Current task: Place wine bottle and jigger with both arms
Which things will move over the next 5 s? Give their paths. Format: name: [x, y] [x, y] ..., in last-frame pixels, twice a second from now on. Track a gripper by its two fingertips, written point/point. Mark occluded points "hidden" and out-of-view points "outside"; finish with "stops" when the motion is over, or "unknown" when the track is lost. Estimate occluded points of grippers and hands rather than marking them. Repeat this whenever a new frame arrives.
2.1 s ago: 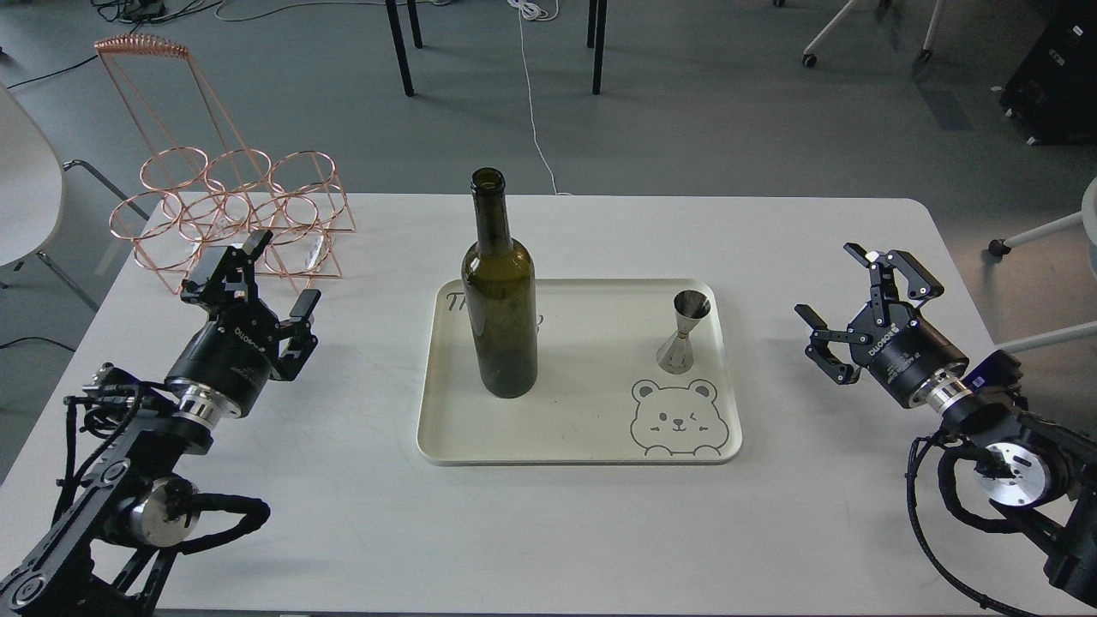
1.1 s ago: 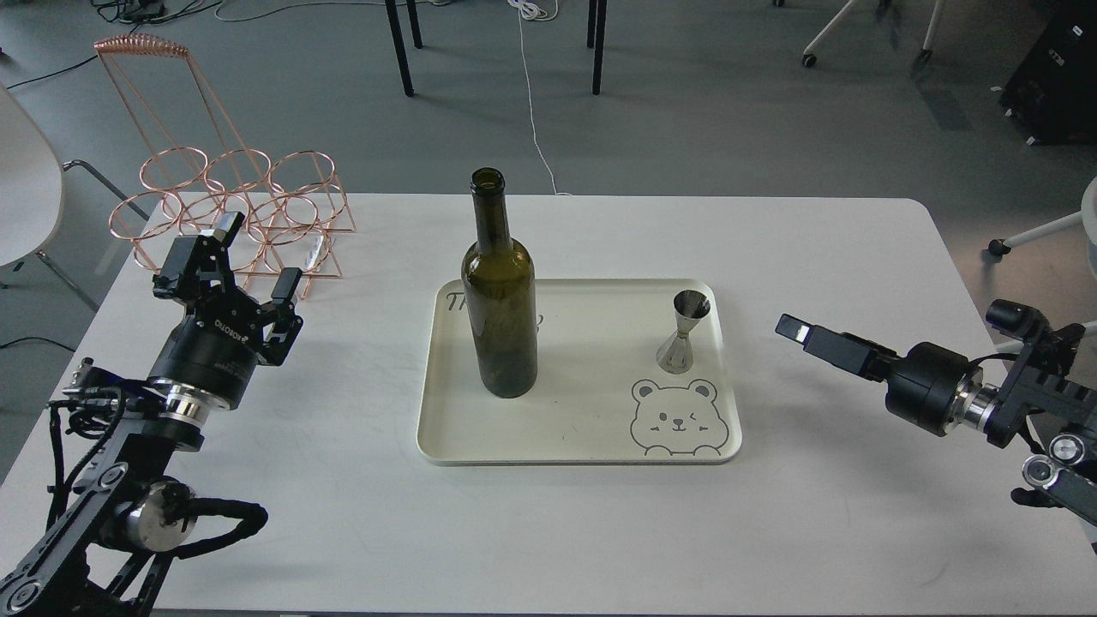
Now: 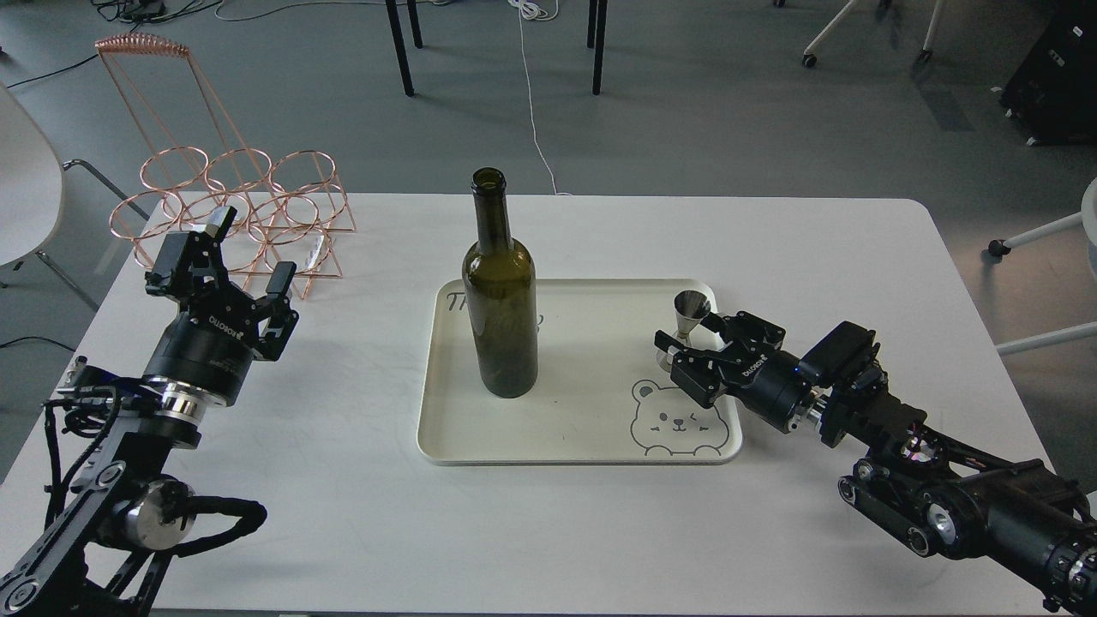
steel jigger: [682, 333] [680, 327] [745, 256] [867, 308] [878, 317] stops
robot's left gripper: [236, 210]/[297, 261] [237, 208]/[299, 258] [236, 204]/[299, 254] [240, 204]/[302, 255] [240, 204]/[302, 255] [240, 204]/[302, 255] [242, 205]/[304, 256] [237, 200]/[302, 251] [227, 175]/[283, 224] [416, 241]/[375, 207] [488, 275]/[445, 226]
robot's right gripper: [661, 330]/[677, 319] [666, 322]/[674, 317] [743, 246]/[752, 242] [852, 300]/[862, 299] [858, 310]/[880, 308] [848, 325]/[900, 319] [894, 366]/[943, 367] [857, 184]/[857, 232] [806, 135]/[756, 204] [781, 202]/[740, 265] [789, 201]/[748, 265]

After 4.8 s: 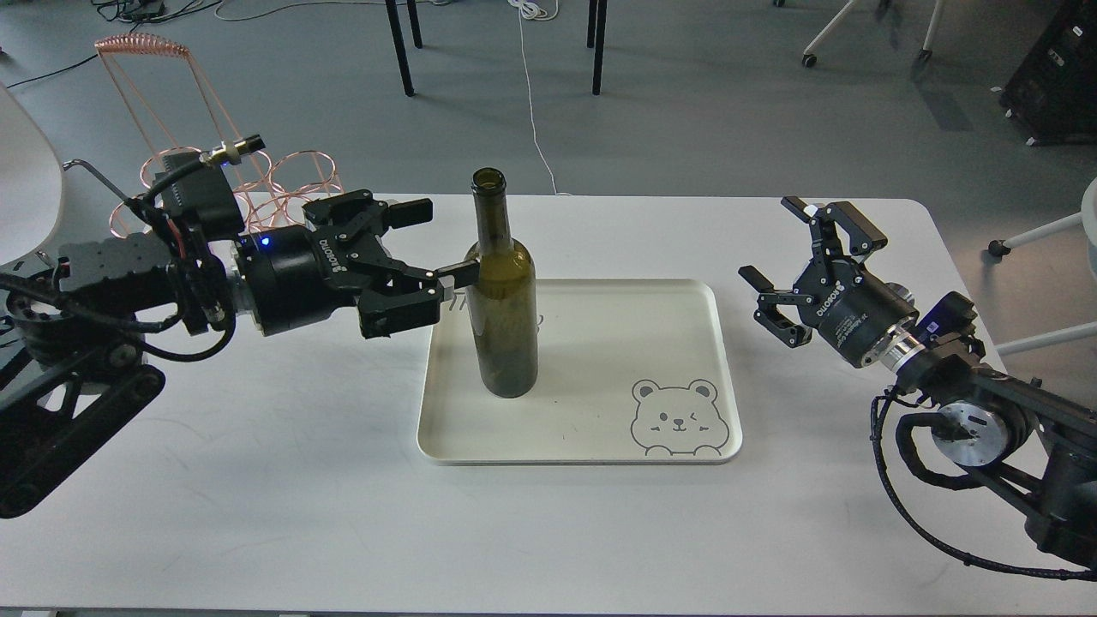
dark green wine bottle: [499, 298] [499, 298] [499, 298] [499, 298] [489, 213] [323, 67] [289, 83] [257, 100] [245, 121] [240, 117] [248, 123]
robot's left gripper: [481, 278]/[439, 226] [505, 254]/[461, 208] [549, 250]/[511, 207] [544, 224]/[532, 212] [532, 109]/[525, 101] outside outside outside outside outside outside
robot's right gripper: [786, 201]/[745, 265] [788, 204]/[747, 268] [788, 207]/[748, 271] [786, 214]/[747, 277] [785, 217]/[747, 281] [780, 225]/[745, 288] [779, 238]/[745, 300] stops

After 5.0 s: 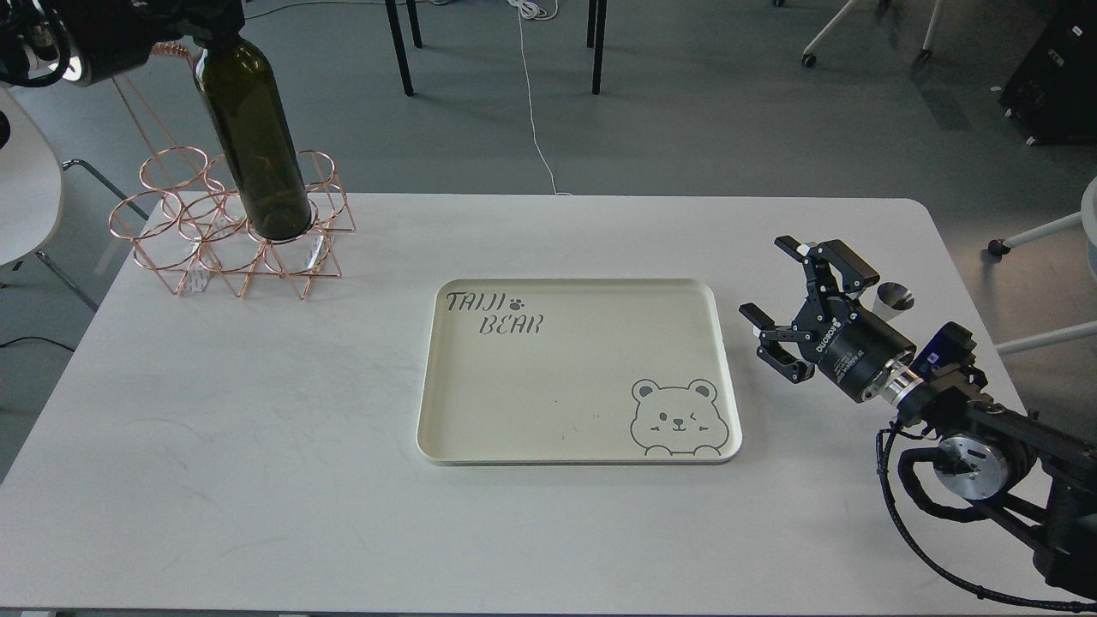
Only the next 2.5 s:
dark green wine bottle: [249, 123] [251, 141] [260, 168] [264, 182] stops
robot's left gripper: outside [252, 10]/[238, 6] [259, 59]/[242, 55] [279, 80]/[246, 73] [265, 4]/outside outside
robot's right gripper: [780, 241]/[745, 303] [780, 242]/[745, 304] [775, 251]/[742, 313] [775, 256]/[743, 317] [777, 251]/[744, 313] [780, 206]/[737, 266]

